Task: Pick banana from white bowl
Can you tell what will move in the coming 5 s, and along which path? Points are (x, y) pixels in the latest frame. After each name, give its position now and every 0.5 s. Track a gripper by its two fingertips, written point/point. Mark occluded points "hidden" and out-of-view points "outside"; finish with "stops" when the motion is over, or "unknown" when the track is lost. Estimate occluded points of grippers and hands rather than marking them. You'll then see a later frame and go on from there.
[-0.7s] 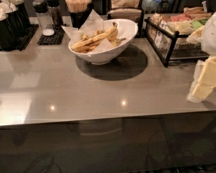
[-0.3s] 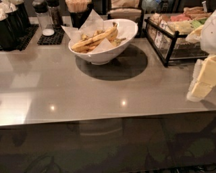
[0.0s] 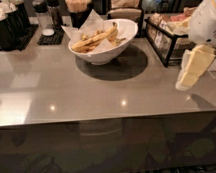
robot gripper: (182, 88)/(174, 32) (159, 65)/(147, 15) (135, 48)/(124, 4) (112, 39)/(106, 0) (92, 40)/(92, 0) (96, 41)/(94, 5) (99, 42)/(97, 10) (97, 41)/(96, 8) (95, 39)/(91, 15) (93, 37)/(86, 25) (91, 35)/(82, 30)

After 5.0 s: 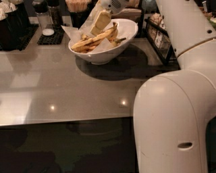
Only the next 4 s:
spotted yellow banana: (96, 38) (96, 38) (96, 38) (96, 38) (98, 39) (101, 39) (108, 37) (117, 36) (129, 39)
robot gripper: (91, 35)/(82, 30) (90, 42)/(86, 30) (89, 48)/(89, 30) (92, 52)/(92, 35) (92, 48)/(92, 36) (95, 45)/(95, 36) (103, 43)/(103, 35) (111, 42)/(112, 34) (123, 45)/(123, 34)

